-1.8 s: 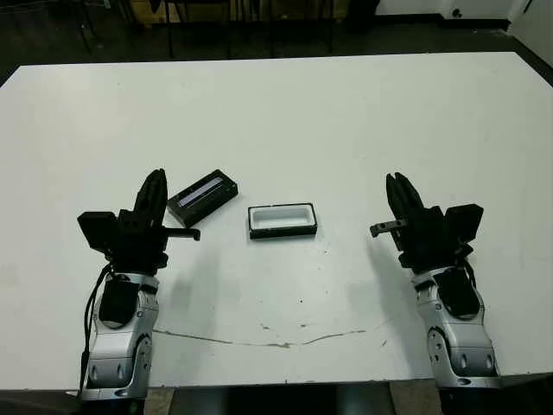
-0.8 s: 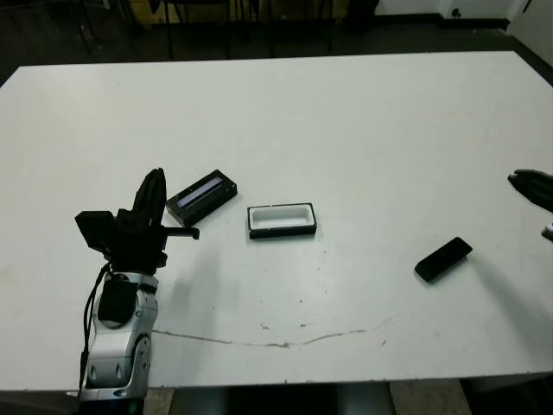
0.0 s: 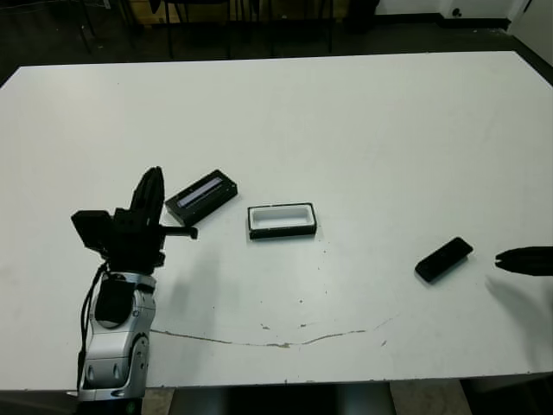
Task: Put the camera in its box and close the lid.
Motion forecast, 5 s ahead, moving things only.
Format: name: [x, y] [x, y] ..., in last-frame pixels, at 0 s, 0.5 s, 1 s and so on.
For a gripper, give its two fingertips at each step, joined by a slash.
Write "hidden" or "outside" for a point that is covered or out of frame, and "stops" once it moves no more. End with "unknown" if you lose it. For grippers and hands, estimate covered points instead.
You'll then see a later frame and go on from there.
small black camera: [444, 259] [444, 259] [433, 254] [421, 249] [396, 243] [378, 239] [378, 239] [378, 239] [376, 239] [372, 238] [363, 238]
right gripper: [495, 264]/[496, 257] [479, 284]/[478, 278] [456, 271]/[456, 264] [433, 257]/[433, 250] [405, 248]/[405, 241] [404, 230]/[406, 223] [426, 208]/[430, 201] [408, 219]/[411, 211] [392, 224]/[394, 216] [378, 227]/[379, 220] [362, 220]/[365, 213]

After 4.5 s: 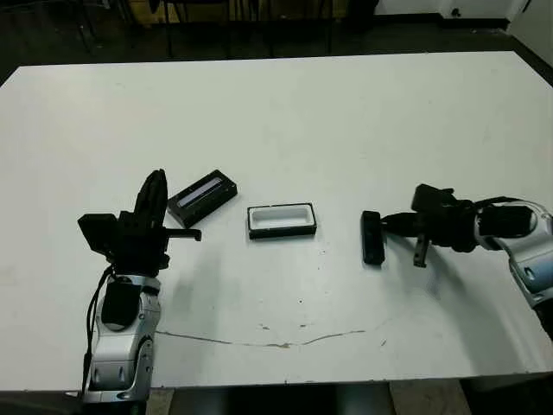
small black camera: [372, 238] [363, 238] [358, 239] stops
right gripper: [378, 227]/[379, 220] [362, 220]/[365, 213] [367, 196]/[370, 189] [381, 182]/[391, 173] [367, 213]/[390, 190] [350, 239]/[387, 207] [339, 251]/[387, 218] [338, 253]/[383, 222] [350, 252]/[379, 231] [362, 250]/[375, 240] [361, 250]/[376, 236]

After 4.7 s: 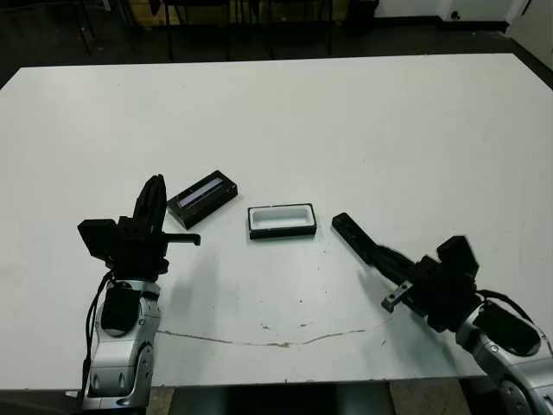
small black camera: [358, 239] [358, 239] [358, 239] [358, 239] [358, 238] [357, 237] [361, 234] [362, 148] [310, 146] [294, 184] [292, 201]
right gripper: [366, 250]/[373, 244] [358, 250]/[377, 231] [350, 251]/[381, 219] [347, 256]/[385, 219] [349, 262]/[386, 228] [354, 256]/[378, 235] [362, 252]/[380, 235] [363, 169]/[382, 150] [322, 161]/[327, 138] [309, 193]/[305, 171] [309, 208]/[302, 187]

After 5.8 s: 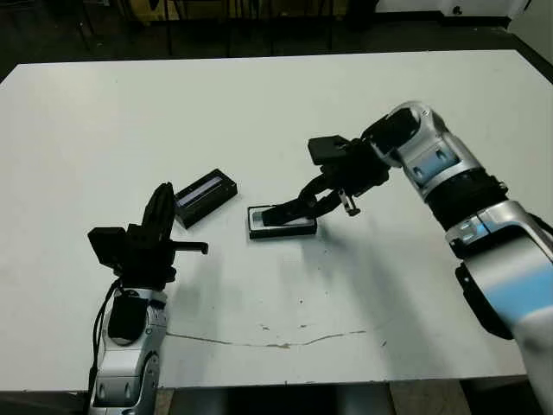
black box lid with label: [202, 199] [202, 199] [202, 199] [202, 199] [202, 199] [202, 199] [202, 199] [201, 198] [200, 197] [202, 190] [205, 177]
left gripper: [163, 183]/[170, 182] [163, 183]/[170, 182] [162, 184]/[169, 182] [154, 165]/[165, 168] [145, 146]/[160, 153] [155, 128]/[178, 154] [172, 147]/[199, 185] [177, 171]/[205, 208] [179, 179]/[208, 214] [182, 178]/[209, 208] [184, 172]/[208, 197]
right gripper: [306, 218]/[298, 197] [298, 222]/[291, 201] [298, 225]/[288, 202] [316, 196]/[324, 165] [335, 167]/[360, 128] [352, 149]/[373, 123] [359, 145]/[368, 135] [357, 148]/[363, 140] stops

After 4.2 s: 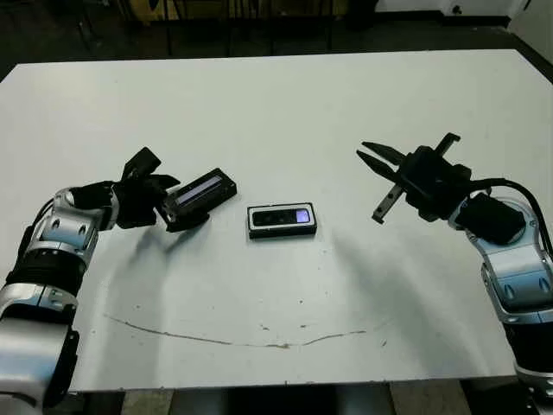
black box lid with label: [200, 197] [203, 184] [206, 172] [219, 164] [251, 195] [261, 209] [265, 211] [271, 211] [277, 210] [286, 213] [291, 217]
left gripper: [181, 182]/[209, 215] [183, 176]/[208, 204] [185, 169]/[208, 192] [197, 164]/[215, 188] [227, 185]/[239, 214] [239, 200]/[250, 229] [243, 201]/[253, 231] [248, 203]/[258, 233] [253, 203]/[262, 233] [264, 203]/[273, 236] [270, 204]/[277, 238]
right gripper: [356, 150]/[361, 143] [357, 151]/[362, 143] [357, 152]/[362, 144] [358, 154]/[363, 146] [362, 153]/[368, 146] [359, 155]/[365, 148] [358, 156]/[365, 149] [358, 156]/[364, 150] [359, 157]/[364, 151] stops

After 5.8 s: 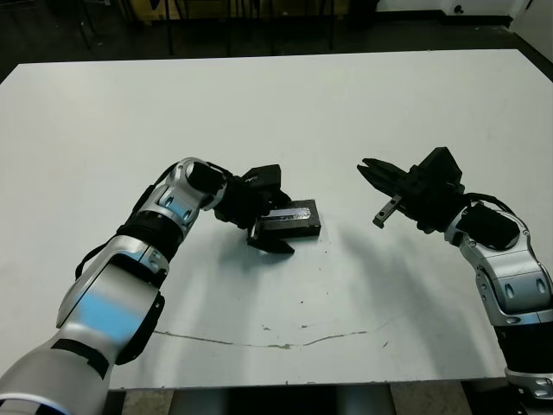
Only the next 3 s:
left gripper: [293, 202]/[295, 252] [265, 203]/[269, 257] [212, 194]/[220, 245] [234, 124]/[273, 147] [287, 177]/[299, 183] [299, 192]/[304, 194] [266, 205]/[270, 211]

